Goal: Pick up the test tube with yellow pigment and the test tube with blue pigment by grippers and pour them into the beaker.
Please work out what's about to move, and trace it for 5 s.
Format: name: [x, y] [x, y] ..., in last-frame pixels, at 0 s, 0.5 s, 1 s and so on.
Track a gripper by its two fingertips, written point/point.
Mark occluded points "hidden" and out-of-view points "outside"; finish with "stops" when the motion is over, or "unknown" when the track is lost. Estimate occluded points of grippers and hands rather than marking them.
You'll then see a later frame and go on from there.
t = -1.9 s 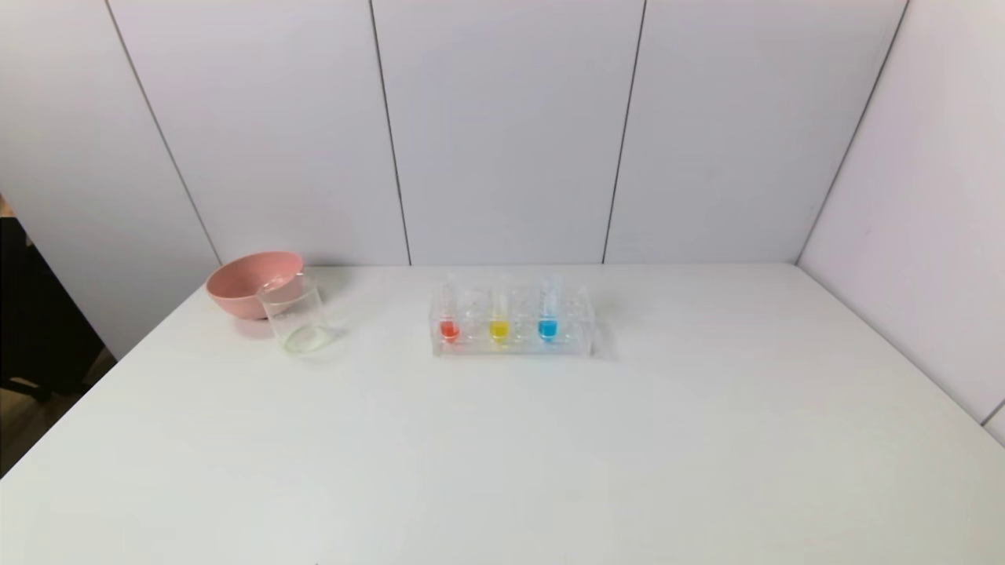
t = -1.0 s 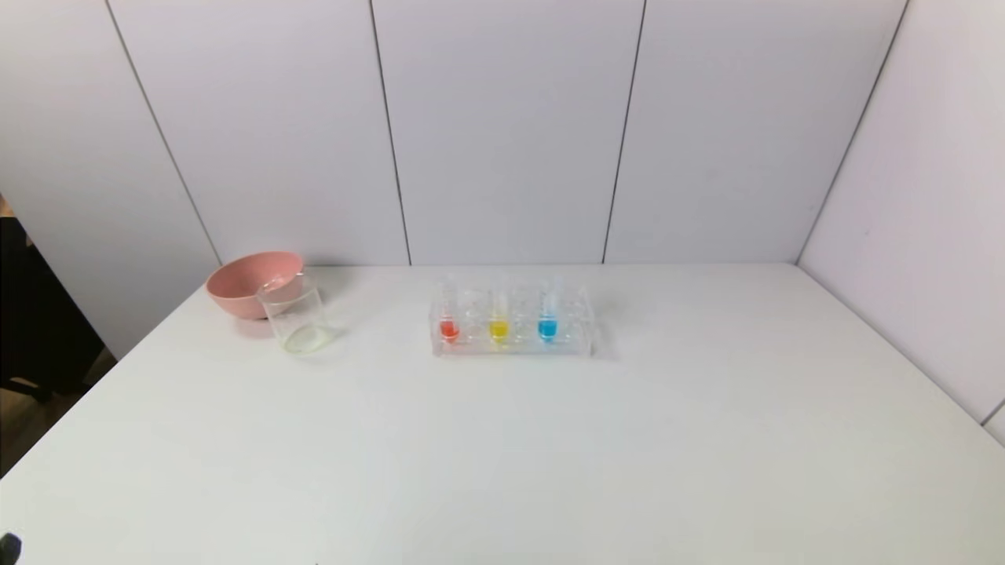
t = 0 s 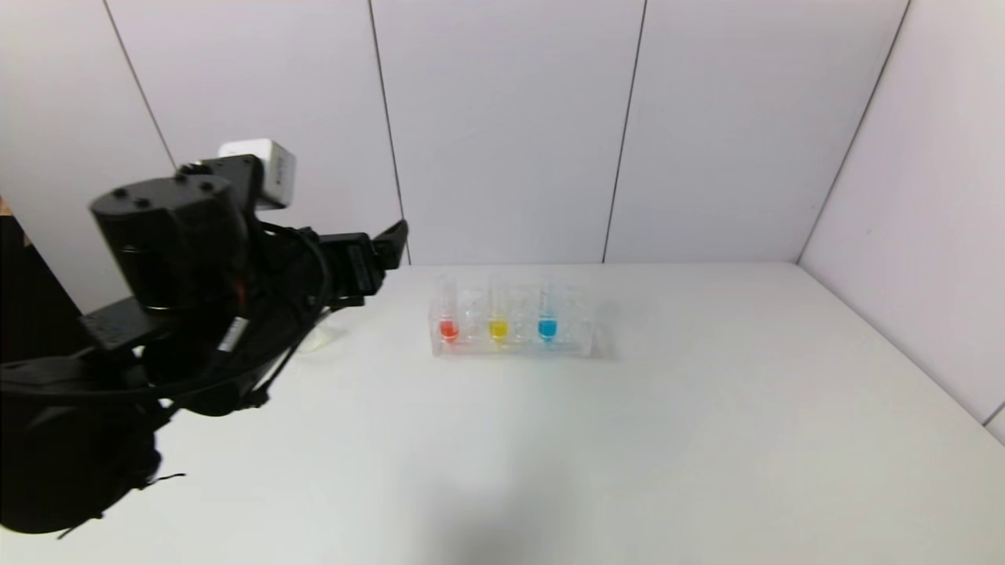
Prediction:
robot's left gripper: [300, 231]/[386, 224] [423, 263]/[499, 263] [450, 284]/[519, 287] [455, 287]/[520, 288] [455, 293]/[518, 295] [468, 295]/[503, 296] [480, 292]/[493, 292] [480, 284]/[494, 285] [481, 280]/[495, 281] [479, 263]/[494, 264] [480, 255]/[495, 255]

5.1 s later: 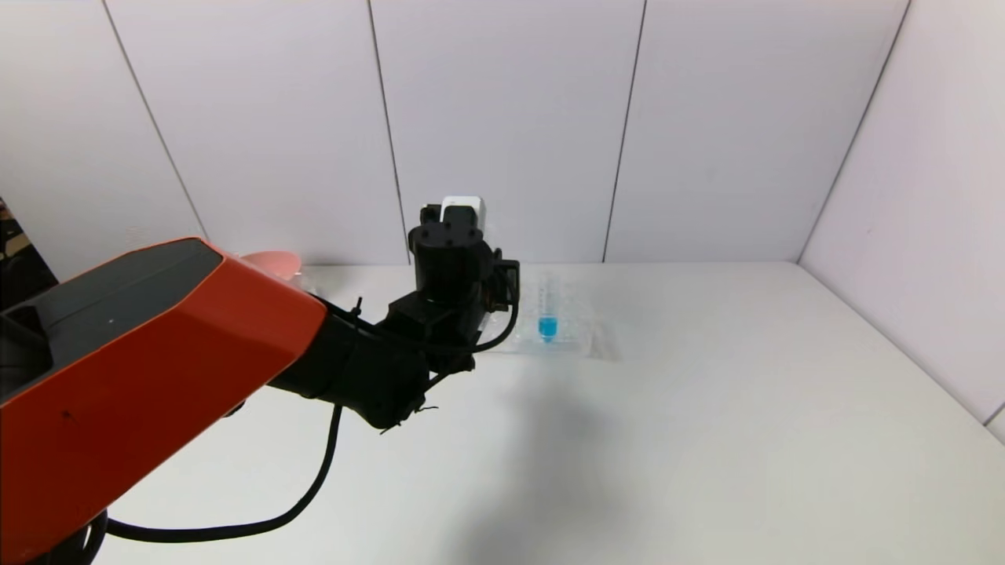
test tube with yellow pigment: hidden hidden [372, 184] [283, 188] [168, 200] [152, 202] [159, 210] [166, 215] [174, 222] [196, 233] [207, 239]
robot's left gripper: [480, 251]/[495, 252] [474, 233]/[490, 234] [420, 183]/[437, 183] [277, 172]/[295, 170] [148, 186]/[168, 183] [130, 188]/[151, 185] [138, 198]/[158, 195] [155, 209]/[173, 208] [161, 209]/[175, 214] [191, 222]/[200, 232] [203, 227]/[209, 239]

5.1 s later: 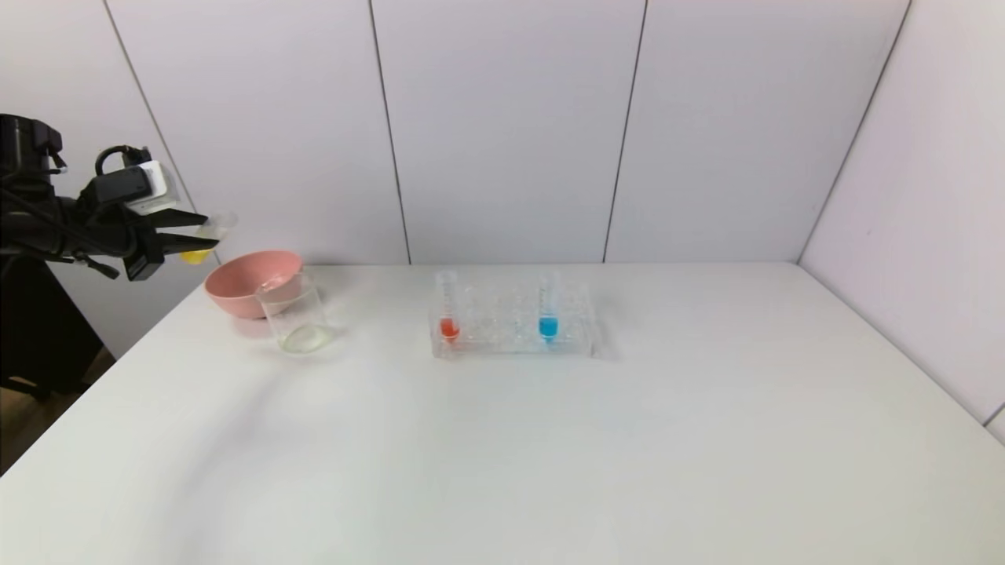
test tube with yellow pigment: [209, 240] [216, 243] [222, 247] [223, 246] [224, 244] [227, 244] [228, 244] [228, 245] [232, 246] stops
robot's left gripper: [205, 226]/[210, 239] [216, 236]/[217, 251] [222, 239]/[222, 254] [225, 237]/[224, 251] [228, 234]/[227, 249] [230, 236]/[229, 251] stops

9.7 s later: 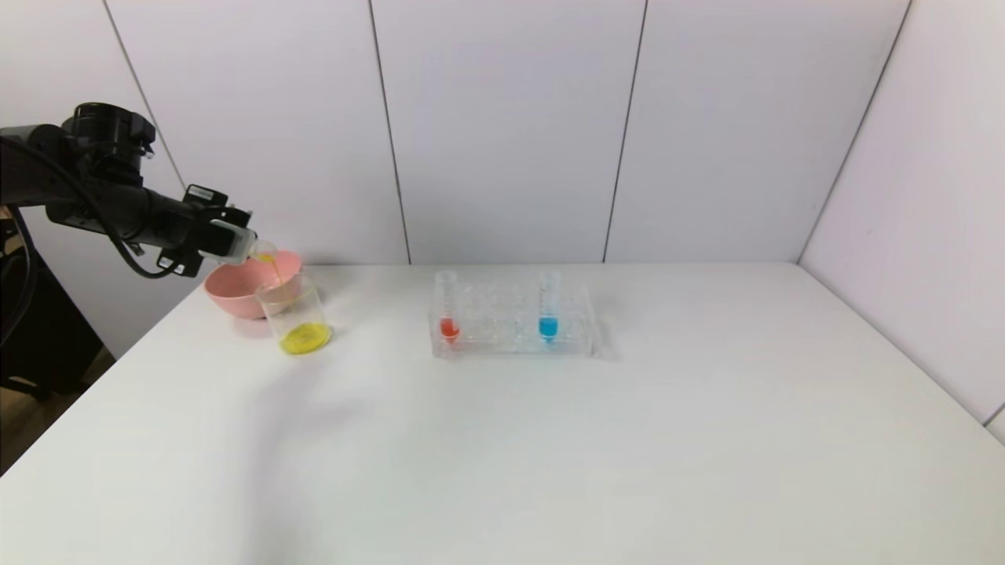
test tube with yellow pigment: [248, 245] [249, 245] [250, 245] [250, 245] [252, 239] [256, 221] [232, 186] [218, 209] [215, 240] [232, 263] [249, 280]
robot's left gripper: [249, 238]/[244, 252] [249, 238]/[244, 252] [249, 238]/[244, 252] [250, 239]/[244, 252] [253, 228]/[252, 242] [256, 208]/[261, 219] [224, 165]/[236, 168] [185, 188]/[201, 187] [204, 233]/[218, 231] [219, 249]/[233, 247] [208, 249]/[247, 242]

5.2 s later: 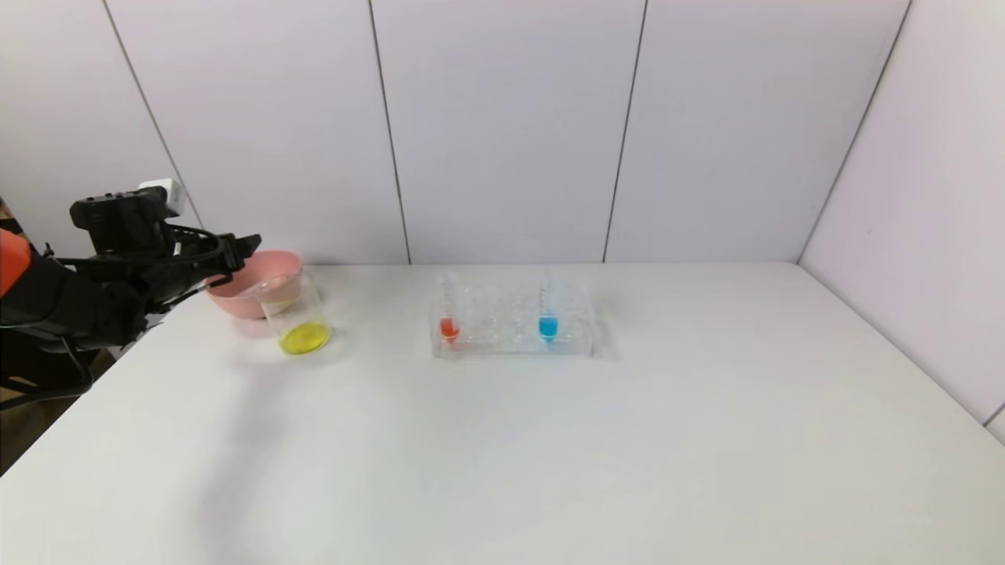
robot's left gripper: [201, 248]/[254, 238] [161, 208]/[230, 196] [119, 161]/[201, 141] [207, 195]/[284, 177] [312, 232]/[394, 227] [415, 256]/[494, 260] [482, 268]/[553, 274] [506, 281]/[572, 289] [505, 278]/[565, 284] [507, 282]/[565, 288] [518, 283]/[555, 288]

